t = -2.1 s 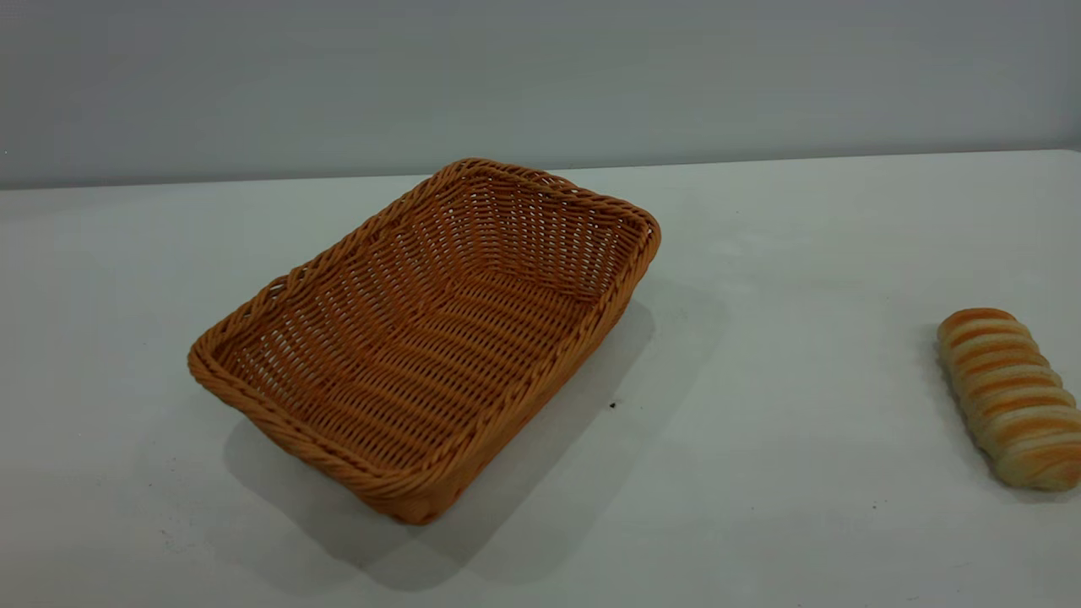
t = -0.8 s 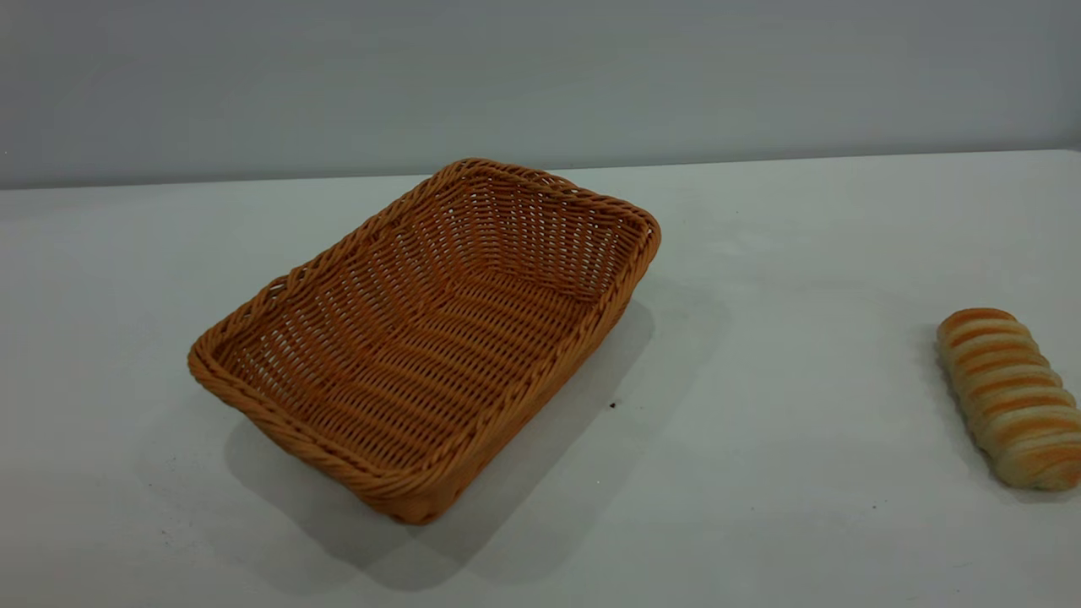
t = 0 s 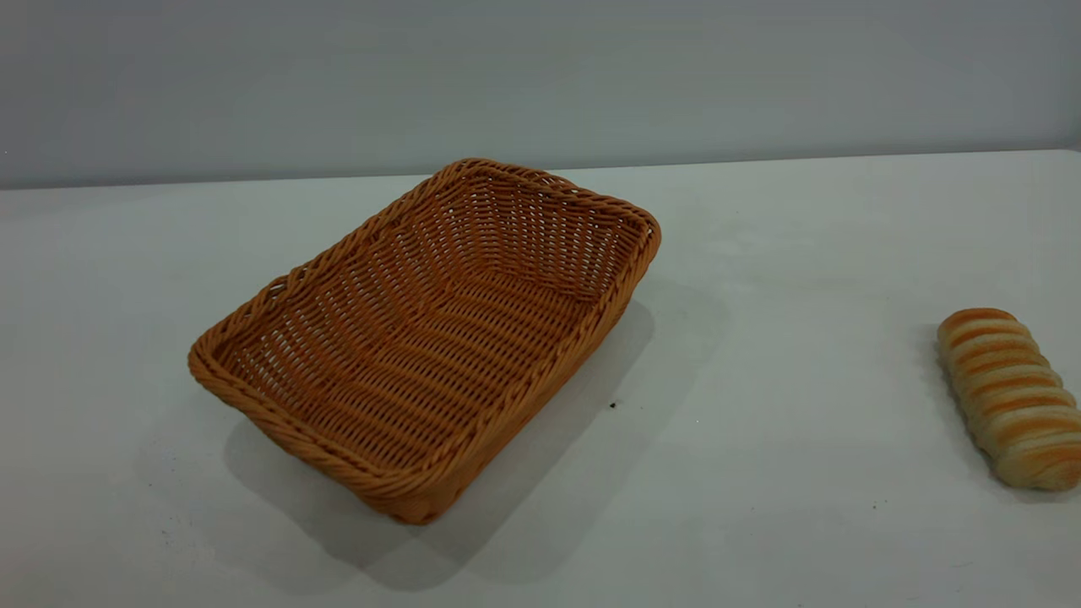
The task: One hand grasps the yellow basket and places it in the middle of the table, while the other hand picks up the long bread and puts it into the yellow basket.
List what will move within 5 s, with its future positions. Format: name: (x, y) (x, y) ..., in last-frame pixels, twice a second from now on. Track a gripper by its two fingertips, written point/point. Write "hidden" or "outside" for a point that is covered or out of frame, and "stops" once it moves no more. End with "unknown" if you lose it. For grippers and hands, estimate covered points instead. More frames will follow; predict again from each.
woven wicker basket: (427, 339) (427, 339) (427, 339) (427, 339) (427, 339) (427, 339) (427, 339) (427, 339) (439, 348) (505, 377) (560, 334)
robot's left gripper: outside outside outside outside (6, 302)/(105, 243) (129, 327)/(210, 275) (182, 397)/(252, 354) (203, 430)/(271, 389) (228, 436)/(288, 400) (265, 418)/(280, 408) (344, 290)/(357, 282)

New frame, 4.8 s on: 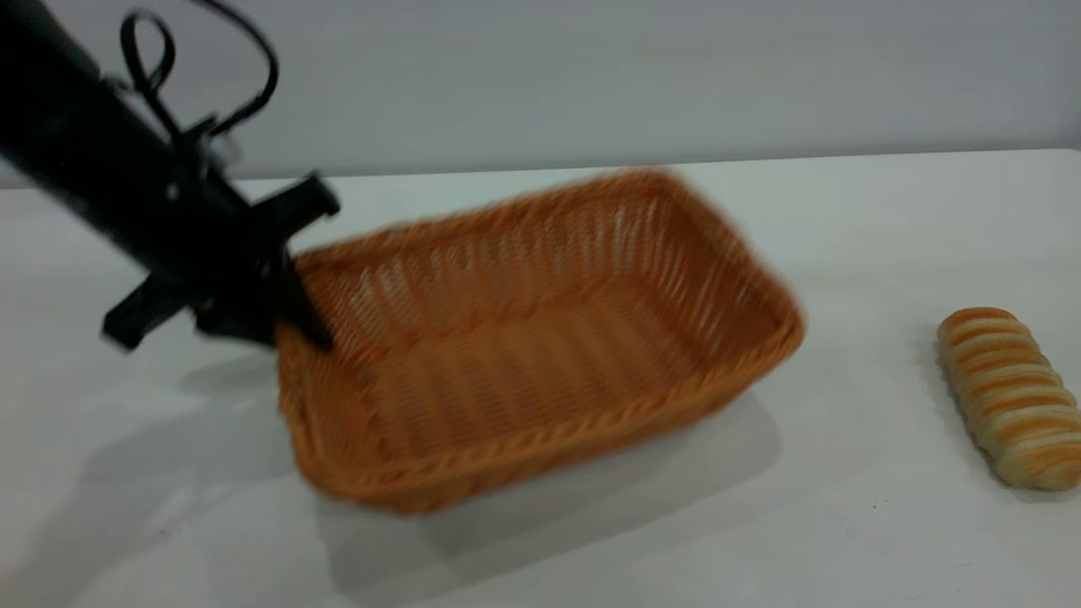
woven wicker basket: (535, 341) (597, 323) (589, 363) (596, 371) stops
long ridged bread: (1012, 399) (1012, 399) (1012, 399) (1012, 399) (1012, 399) (1012, 399) (1012, 399) (1012, 399) (1013, 401) (1016, 408) (1030, 413)
robot's left gripper: (310, 351)/(324, 343) (371, 288)/(384, 283) (383, 320)/(396, 316) (362, 328)/(428, 307) (336, 187)/(405, 167) (263, 17)/outside outside outside outside outside outside
robot's right gripper: outside outside outside outside outside outside (1050, 321)/outside (994, 374)/(1079, 355) (965, 368)/(1044, 349) (970, 413)/(1044, 390) (1018, 404)/(1027, 401)

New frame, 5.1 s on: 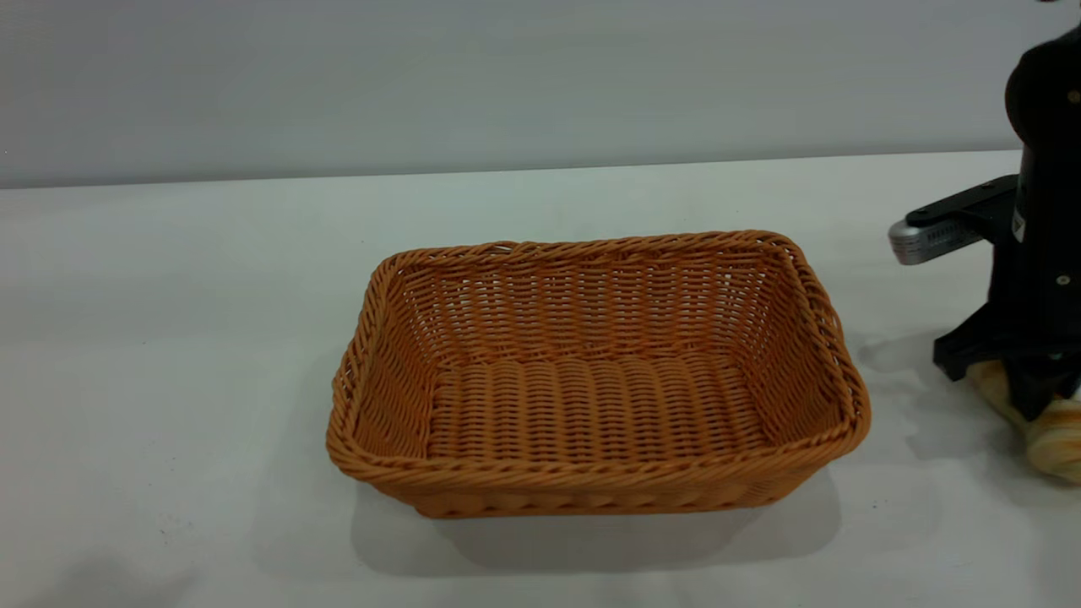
long ridged bread: (1037, 414) (1041, 273) (881, 190) (680, 251) (632, 340) (652, 385) stops
robot's right gripper: (1029, 400)/(1038, 396) (1050, 269)/(1061, 266) (868, 183)/(876, 180) (667, 267)/(674, 263) (615, 331)/(658, 299) (613, 265)/(660, 229) (767, 50)/(823, 12) outside outside outside outside

